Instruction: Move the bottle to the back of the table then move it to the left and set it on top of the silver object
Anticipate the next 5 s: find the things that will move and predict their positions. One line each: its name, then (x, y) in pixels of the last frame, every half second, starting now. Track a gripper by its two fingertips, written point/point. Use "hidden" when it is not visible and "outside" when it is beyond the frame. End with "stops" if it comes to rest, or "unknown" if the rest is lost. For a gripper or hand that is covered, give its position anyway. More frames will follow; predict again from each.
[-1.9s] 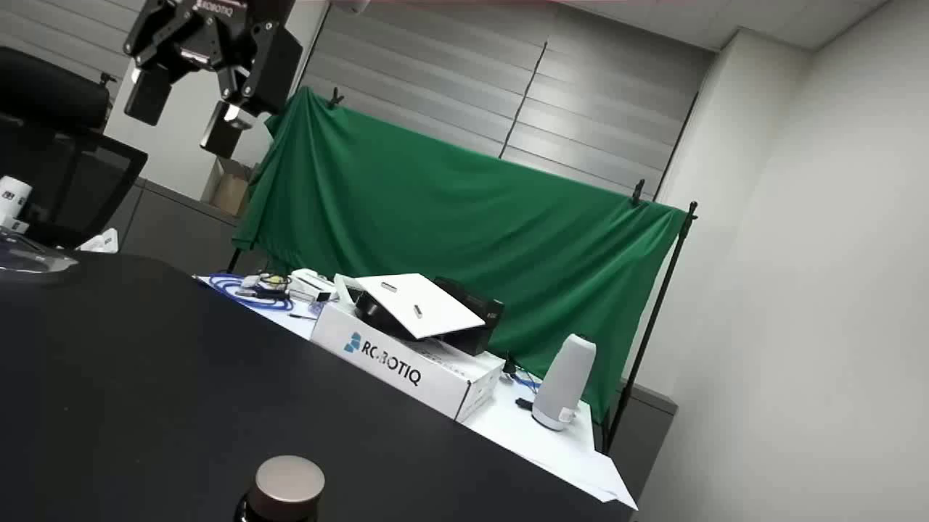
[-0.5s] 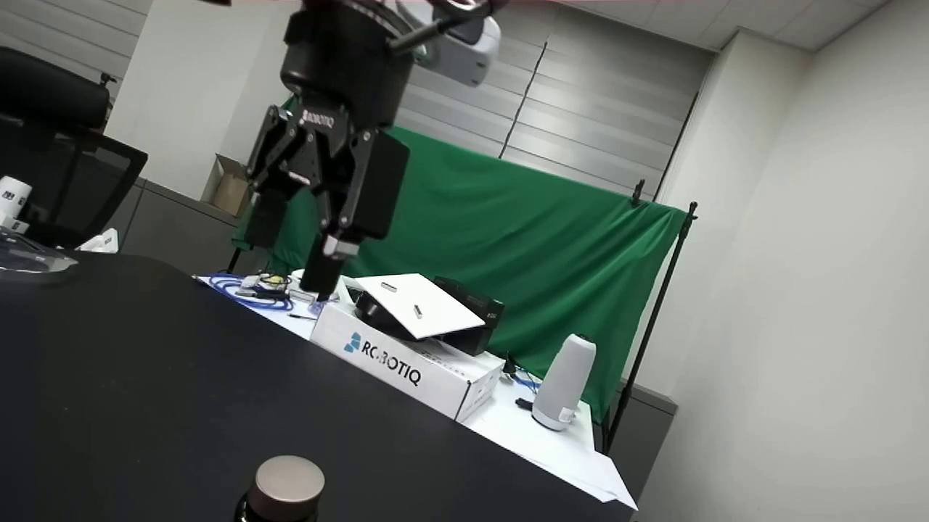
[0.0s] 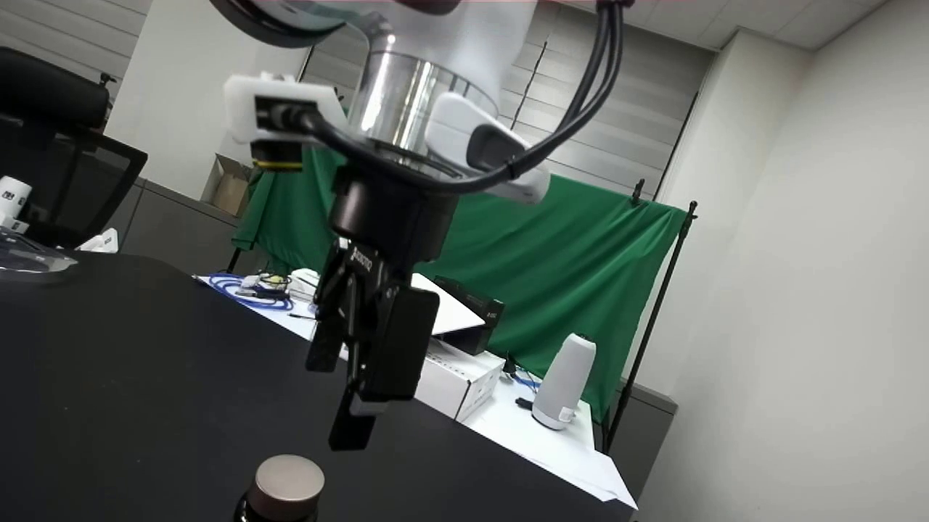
dark bottle with green label: (276, 518) (276, 518) (276, 518) (276, 518) (276, 518) (276, 518) (276, 518) (278, 517) (291, 498) (309, 432) (311, 347)
gripper: (348, 436)/(321, 369) (351, 490)/(357, 426) (287, 485)/(326, 438) (280, 478)/(321, 433) (281, 478)/(322, 433) (281, 485)/(323, 437) (264, 512)/(312, 456) outside/(303, 476) (286, 502)/(312, 465) (319, 408)/(334, 384) (335, 323)/(334, 308)

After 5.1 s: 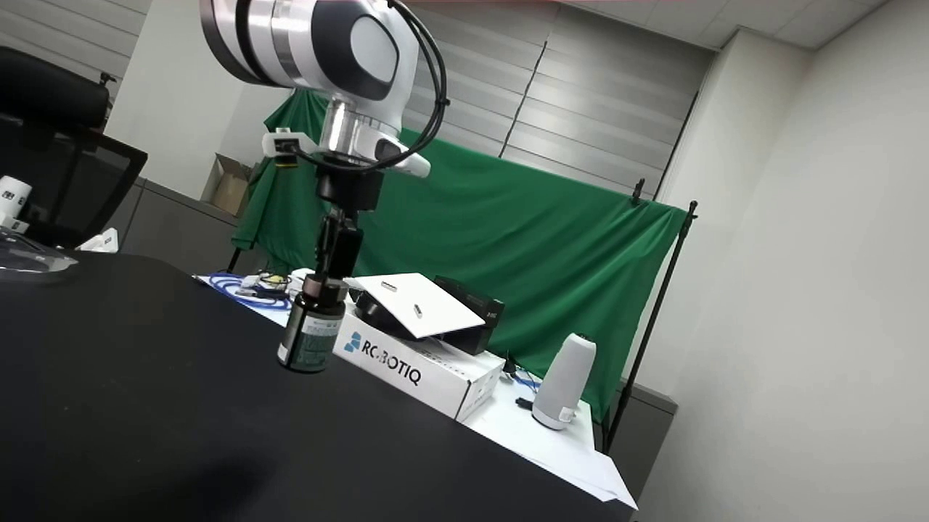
dark bottle with green label: (312, 325) (290, 294) (290, 294) (291, 295) (299, 302) (312, 322) (315, 347) (312, 355) stops
gripper: (329, 305)/(323, 292) (317, 274)/(296, 264) (317, 274)/(295, 263) (318, 275)/(295, 265) (320, 285)/(298, 276) (335, 309)/(311, 300) (339, 332)/(316, 322) (336, 343)/(313, 331) (346, 339)/(311, 321) (352, 325)/(317, 307) (349, 324)/(314, 306)

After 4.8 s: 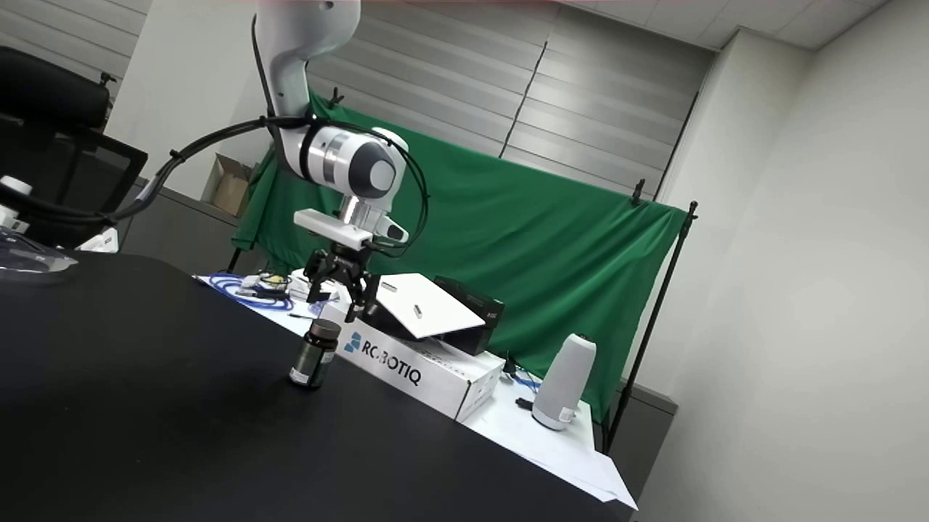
dark bottle with green label: (314, 355) (314, 355) (314, 355) (314, 355) (312, 352) (295, 313) (261, 262) (136, 225) (36, 217) (11, 220) (19, 223)
gripper: (350, 323)/(315, 306) (347, 327)/(311, 309) (344, 332)/(308, 314) (344, 339)/(310, 321) (340, 339)/(319, 328) (337, 303)/(315, 293) (292, 249)/(267, 239) (171, 205)/(138, 194) (46, 197)/(3, 186) (39, 199)/outside (49, 203)/(9, 192)

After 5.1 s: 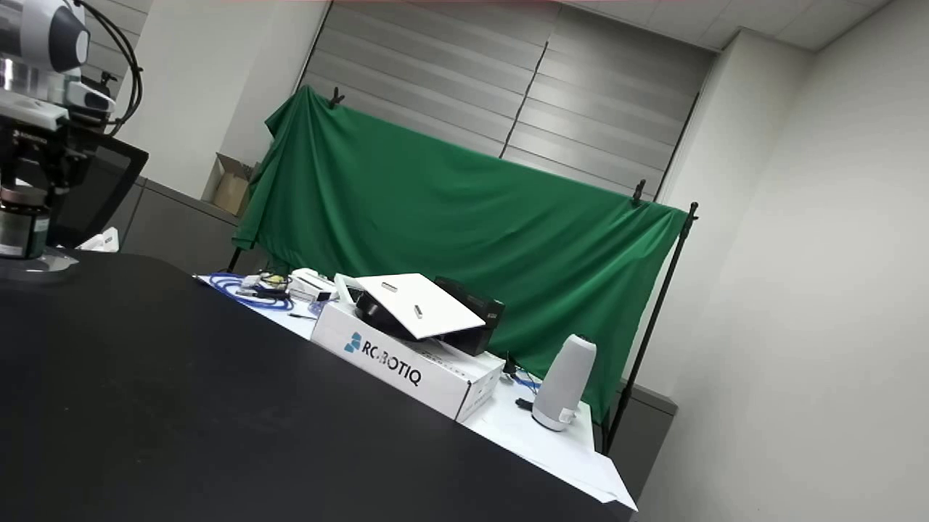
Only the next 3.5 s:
dark bottle with green label: (20, 223) (14, 229) (13, 231) (32, 232) (49, 231) (51, 231) (46, 232) (41, 233)
gripper: (49, 203)/(9, 193) (42, 208)/(1, 198) (41, 210)/outside (57, 212)/(17, 203) (84, 213)/(46, 204) (71, 213)/(34, 203) (74, 217)/(31, 204) (83, 189)/(26, 171)

